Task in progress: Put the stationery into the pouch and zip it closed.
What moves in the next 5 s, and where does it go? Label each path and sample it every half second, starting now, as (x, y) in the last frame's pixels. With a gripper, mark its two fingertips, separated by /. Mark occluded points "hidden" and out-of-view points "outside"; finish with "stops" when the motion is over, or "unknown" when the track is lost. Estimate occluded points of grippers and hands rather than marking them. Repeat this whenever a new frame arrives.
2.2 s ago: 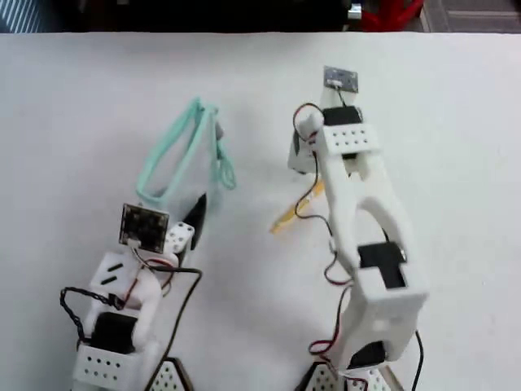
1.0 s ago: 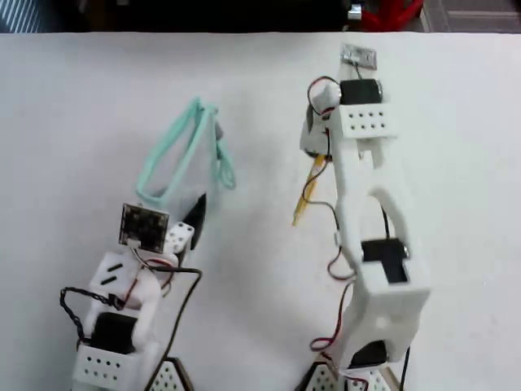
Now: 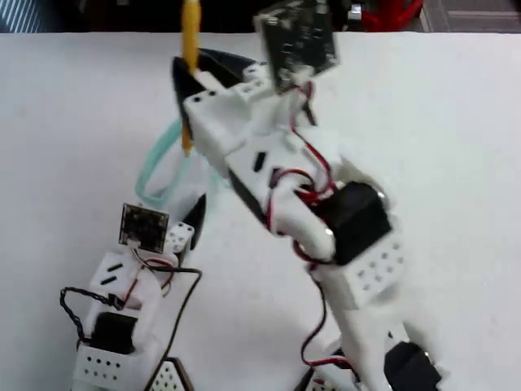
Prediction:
yellow pen: (190, 73) (129, 103) (150, 118) (171, 134) (192, 149) (186, 163) hidden hidden hidden hidden hidden
clear pouch with teal trim: (184, 163) (184, 163) (184, 163) (184, 163) (184, 163) (184, 163) (184, 163) (185, 164) (186, 167) (191, 170) (205, 160)
left gripper: (200, 194)/(206, 192) (200, 194)/(206, 192) (200, 194)/(206, 192) (200, 194)/(206, 192) (200, 194)/(206, 192) (200, 194)/(206, 192) (200, 194)/(206, 192) (181, 191)/(205, 191) (144, 181)/(198, 183) (131, 172)/(188, 174) (107, 167)/(163, 166)
right gripper: (177, 57)/(195, 49) (111, 95)/(127, 88) (142, 77)/(159, 70) (173, 58)/(190, 52) (204, 39)/(222, 34) (185, 100)/(196, 93) (168, 116)/(177, 110) (165, 123)/(174, 117) (174, 126)/(181, 120) (175, 131)/(182, 124) (214, 121)/(221, 115)

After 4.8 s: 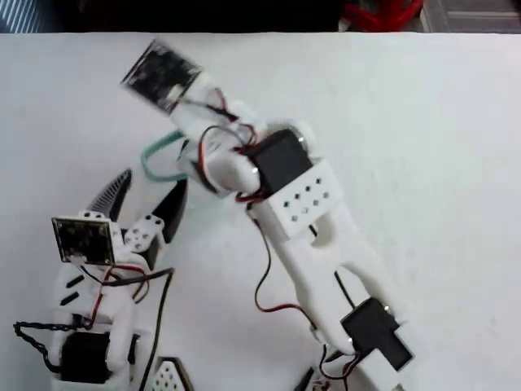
yellow pen: hidden hidden hidden (160, 157) (147, 194) (137, 221) (137, 222) (137, 221) (139, 221) (140, 220) (163, 207)
clear pouch with teal trim: (199, 171) (205, 159) (190, 129) (167, 136) (158, 171) (155, 191) (155, 191) (156, 190) (158, 189) (161, 188) (175, 177)
left gripper: (130, 169)/(186, 173) (116, 170)/(168, 170) (131, 172)/(179, 174) (134, 180)/(174, 179) (79, 175)/(122, 167) (31, 175)/(77, 168) (22, 184)/(71, 197) (33, 186)/(83, 218) (52, 195)/(90, 222) (72, 204)/(98, 226) (105, 187)/(130, 216)
right gripper: (182, 142)/(188, 135) (200, 137)/(207, 130) (186, 143)/(193, 135) (198, 126)/(206, 118) (211, 156)/(223, 139) (215, 188)/(233, 160) (223, 200)/(237, 165) (239, 210)/(245, 171) (242, 219)/(246, 173) (245, 228)/(246, 176) (253, 224)/(255, 174)

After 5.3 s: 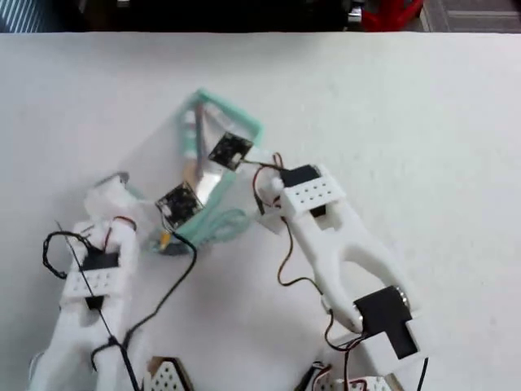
yellow pen: (181, 197) (223, 181) (233, 179) (205, 129) (204, 129) (203, 128) (205, 129) (215, 134) (217, 137) (197, 137) (212, 150)
clear pouch with teal trim: (185, 169) (216, 158) (225, 158) (189, 129) (190, 140) (191, 152) (193, 162) (197, 165) (197, 163) (185, 155) (203, 182)
left gripper: (127, 173)/(154, 209) (203, 177)/(211, 200) (216, 182)/(221, 202) (183, 115)/(190, 124) (182, 118)/(189, 126) (181, 121)/(189, 127) (183, 124)/(190, 129) (191, 127)/(199, 132) (193, 126)/(201, 131) (174, 114)/(184, 119) (196, 132)/(203, 136)
right gripper: (258, 219)/(260, 172) (278, 195)/(284, 152) (295, 189)/(317, 149) (315, 174)/(346, 148) stops

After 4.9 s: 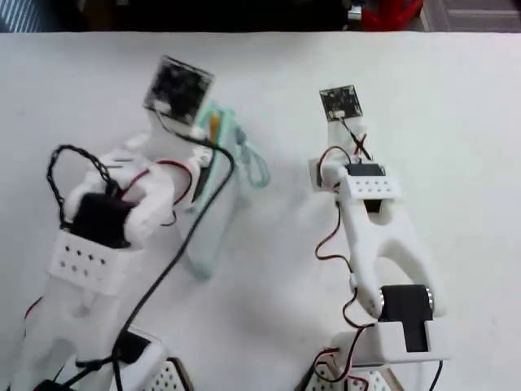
yellow pen: (211, 149) (214, 154) (218, 158) (207, 156) (229, 148) (241, 154) (227, 162) (208, 169) (196, 173) hidden hidden
clear pouch with teal trim: (204, 182) (203, 183) (202, 184) (196, 185) (218, 180) (227, 187) (216, 192) (202, 196) (193, 198) stops
left gripper: (195, 132)/(202, 135) (200, 134)/(207, 137) (205, 136)/(212, 140) (196, 130)/(204, 134) (217, 126)/(224, 130) (234, 135)/(241, 139) (219, 140)/(225, 144) (196, 145)/(202, 149) (182, 147)/(189, 151) stops
right gripper: (315, 178)/(346, 152) (318, 175)/(350, 150) (322, 173)/(353, 149) (324, 172)/(356, 147) (351, 165)/(387, 145) (367, 135)/(405, 112) (316, 134)/(351, 110) (249, 143)/(281, 118) (207, 148)/(235, 122) (200, 150)/(227, 122) (193, 151)/(219, 122)

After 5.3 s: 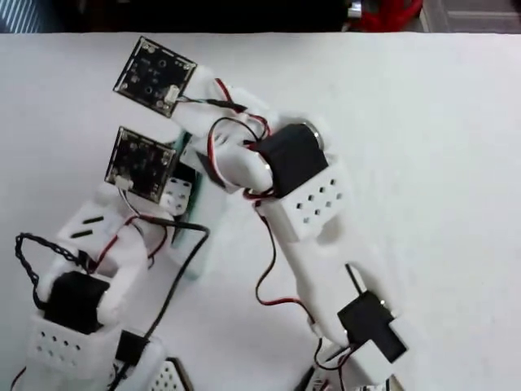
yellow pen: hidden (215, 167) (215, 167) hidden (276, 165) (274, 167) (272, 171) (273, 177) (271, 181) stops
clear pouch with teal trim: (195, 194) (208, 184) (208, 187) (214, 193) (244, 188) (254, 190) (250, 195) (248, 199) (247, 201) stops
left gripper: (180, 142)/(188, 147) (151, 132)/(183, 140) (158, 138)/(186, 146) (170, 145)/(190, 153) (167, 159)/(178, 162) (166, 177)/(173, 179) (167, 198)/(173, 201) stops
right gripper: (189, 152)/(214, 122) (214, 127)/(222, 116) (206, 129)/(220, 113) (208, 131)/(230, 105) (291, 122)/(312, 96) (325, 135)/(343, 113) (326, 160)/(339, 148) (334, 150)/(344, 140) (308, 152)/(318, 142) (306, 146)/(316, 137) (316, 137)/(326, 128)

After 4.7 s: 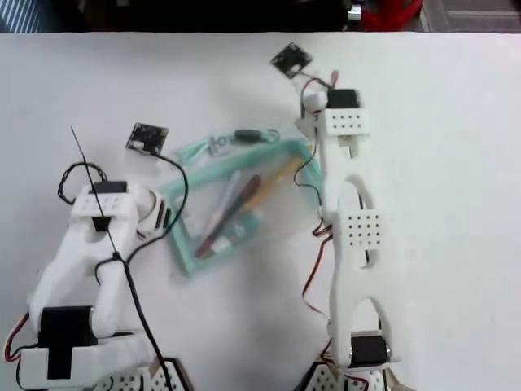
yellow pen: (273, 183) (274, 183) (264, 194) (264, 194) (260, 200) (247, 215) (249, 215) (249, 215) (246, 217) stops
clear pouch with teal trim: (245, 203) (245, 203) (245, 204) (245, 204) (243, 208) (235, 218) (237, 219) (237, 219) (233, 220) stops
left gripper: (166, 201)/(173, 204) (166, 201)/(173, 204) (166, 201)/(173, 204) (166, 201)/(173, 204) (165, 200)/(172, 204) (160, 200)/(166, 204) (162, 206)/(169, 209) (153, 219)/(160, 222) (146, 223)/(154, 225) stops
right gripper: (308, 137)/(319, 128) (322, 138)/(331, 129) (297, 158)/(307, 150) (307, 140)/(317, 132) (311, 171)/(318, 166) (285, 167)/(294, 161) (318, 199)/(326, 195) (301, 212)/(309, 208) (304, 214)/(312, 211) (302, 217)/(309, 214) (296, 220)/(303, 216)

